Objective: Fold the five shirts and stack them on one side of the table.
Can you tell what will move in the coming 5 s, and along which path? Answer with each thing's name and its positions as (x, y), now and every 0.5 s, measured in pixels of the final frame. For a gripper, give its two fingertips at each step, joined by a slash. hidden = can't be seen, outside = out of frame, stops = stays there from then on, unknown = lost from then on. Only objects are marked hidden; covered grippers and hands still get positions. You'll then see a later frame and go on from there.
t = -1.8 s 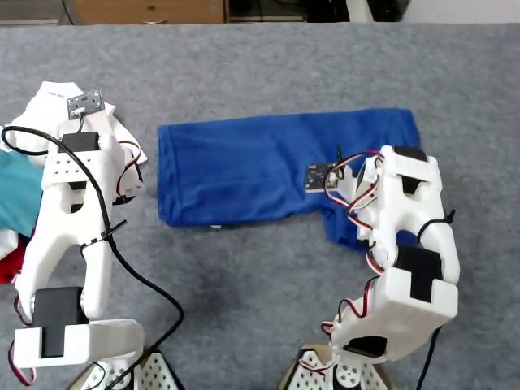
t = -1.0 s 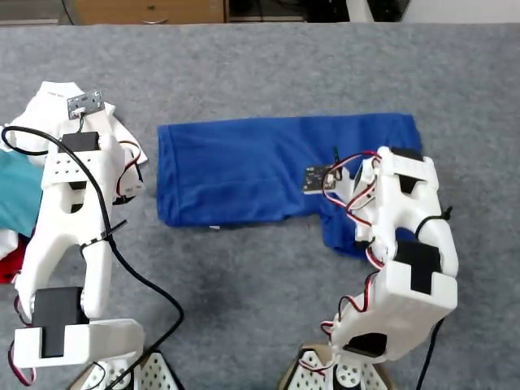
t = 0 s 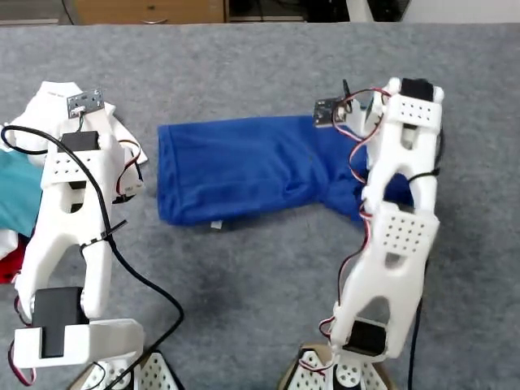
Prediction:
left gripper: (133, 197)/(115, 195) (133, 197)/(115, 195) (133, 197)/(115, 195) (133, 197)/(115, 195) (133, 197)/(115, 195) (136, 196)/(118, 195) (149, 193)/(132, 193) (159, 188)/(138, 191) (162, 179)/(133, 187) (174, 166)/(144, 171) (171, 149)/(141, 156)
right gripper: (384, 165)/(385, 158) (382, 141)/(383, 135) (400, 149)/(405, 133) (385, 206)/(388, 191) (400, 187)/(405, 174) (408, 170)/(414, 160) (387, 165)/(393, 153) (374, 157)/(381, 146) (374, 145)/(383, 136) (401, 157)/(410, 147) (407, 170)/(417, 161)

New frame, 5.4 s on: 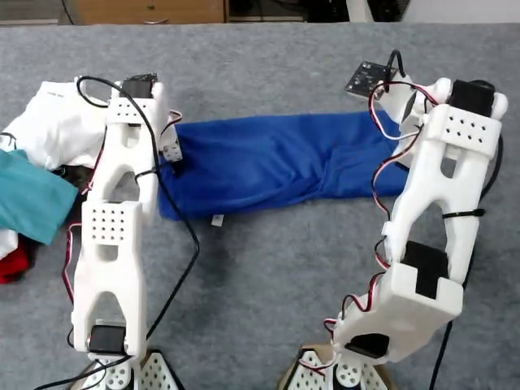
blue shirt: (288, 162) (289, 162) (296, 161) (323, 159) (345, 153) (358, 152) (356, 161) stops
left gripper: (178, 173)/(148, 174) (177, 173)/(158, 173) (187, 173)/(181, 172) (266, 162)/(259, 161) (341, 151)/(334, 149) (395, 147)/(383, 148) (398, 115)/(359, 132) (280, 74)/(248, 93) (260, 99)/(235, 111) (240, 124)/(222, 129) (224, 145)/(212, 143)
right gripper: (407, 170)/(417, 161) (412, 170)/(421, 161) (430, 170)/(440, 163) outside outside outside outside (436, 189)/(448, 175) (420, 162)/(434, 150) (405, 134)/(419, 125) (390, 116)/(406, 110)

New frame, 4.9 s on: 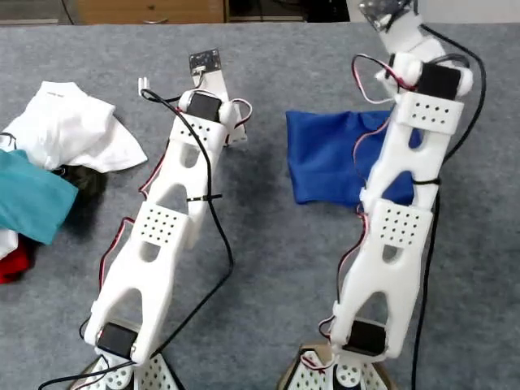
blue shirt: (356, 160) (356, 160) (356, 159) (356, 158) (356, 158) (356, 158) (356, 157) (357, 154) (349, 154) (368, 153) (387, 154)
right gripper: (392, 111)/(408, 105) (381, 136)/(398, 129) (388, 132)/(400, 127) (406, 118)/(415, 115) (427, 114)/(442, 112) (408, 154)/(430, 151) (379, 175)/(411, 186) (377, 168)/(410, 181) (373, 164)/(405, 179) (407, 157)/(425, 166) (432, 150)/(440, 154)

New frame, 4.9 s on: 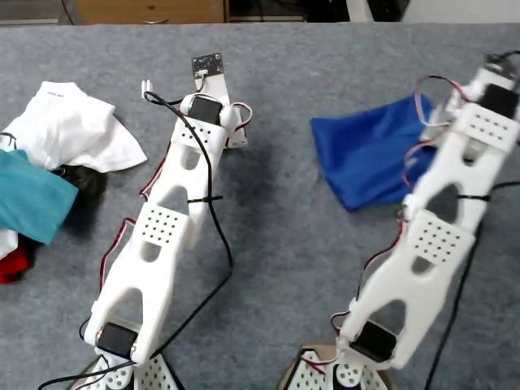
blue shirt: (383, 153) (402, 160) (421, 167) (440, 174) stops
teal printed shirt: (29, 196) (29, 196) (29, 196) (29, 196) (29, 196) (29, 196) (30, 196) (32, 197) (46, 200) (66, 205) (113, 217)
left gripper: (224, 147)/(212, 145) (221, 146)/(209, 144) (218, 145)/(206, 143) (214, 144)/(202, 142) (161, 126)/(145, 128) (108, 108)/(87, 114) (58, 125)/(38, 134) (11, 195)/(2, 205) (26, 190)/(19, 196) (42, 186)/(34, 187) (58, 190)/(41, 182)
right gripper: (435, 152)/(441, 156) (423, 144)/(436, 148) (411, 136)/(431, 141) (400, 128)/(427, 133) (384, 123)/(408, 127) (367, 119)/(390, 121) (356, 128)/(377, 129) (353, 158)/(374, 158) (353, 175)/(375, 175) (345, 190)/(367, 189) (304, 199)/(324, 193)

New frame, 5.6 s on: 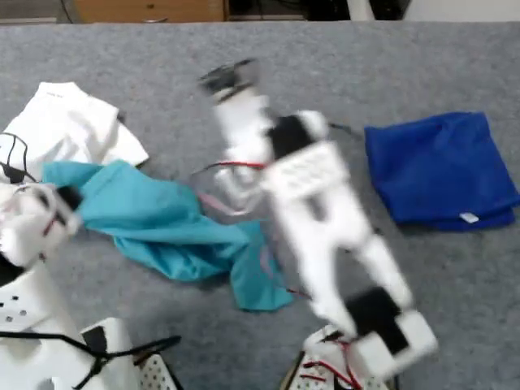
teal printed shirt: (169, 231) (168, 231) (167, 231) (167, 231) (168, 232) (169, 234) (148, 236) (116, 257) (102, 277) (100, 281) (98, 280)
left gripper: (76, 194)/(50, 175) (59, 230)/(39, 209) (63, 228)/(39, 208) (119, 175)/(78, 183) (127, 170)/(92, 181) (112, 193)/(95, 196) (52, 229)/(46, 230) outside outside outside (52, 198)/(22, 215)
right gripper: (255, 210)/(272, 199) (218, 227)/(234, 212) (249, 224)/(263, 207) (266, 246)/(279, 228) (267, 252)/(280, 233) (280, 242)/(294, 224) (268, 216)/(283, 201) (206, 216)/(220, 200) (149, 245)/(164, 227) (146, 259)/(162, 240) (166, 244)/(180, 227)

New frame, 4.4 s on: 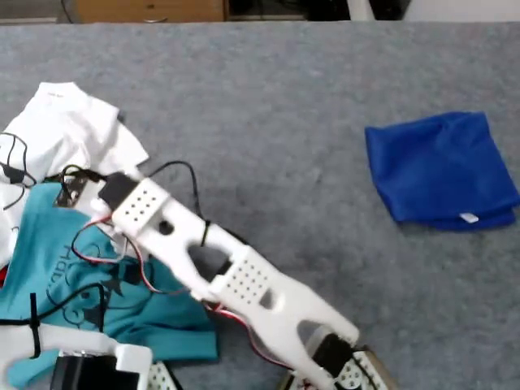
teal printed shirt: (100, 281) (98, 280) (99, 280) (99, 280) (99, 280) (99, 285) (99, 287) (106, 287) (113, 288) (107, 290) (95, 299)
left gripper: outside (47, 206)/(16, 223) (69, 168)/(46, 184) (87, 172)/(54, 185) (93, 180)/(57, 190) (80, 190)/(59, 195) (68, 197)/(61, 198) outside outside outside outside
right gripper: (142, 262)/(158, 244) (160, 243)/(175, 225) (189, 247)/(198, 234) (191, 247)/(199, 238) (193, 248)/(199, 241) (193, 248)/(199, 241) (193, 248)/(199, 241) (179, 229)/(185, 222) (165, 211)/(171, 204) (134, 219)/(140, 212) (112, 256)/(118, 249)

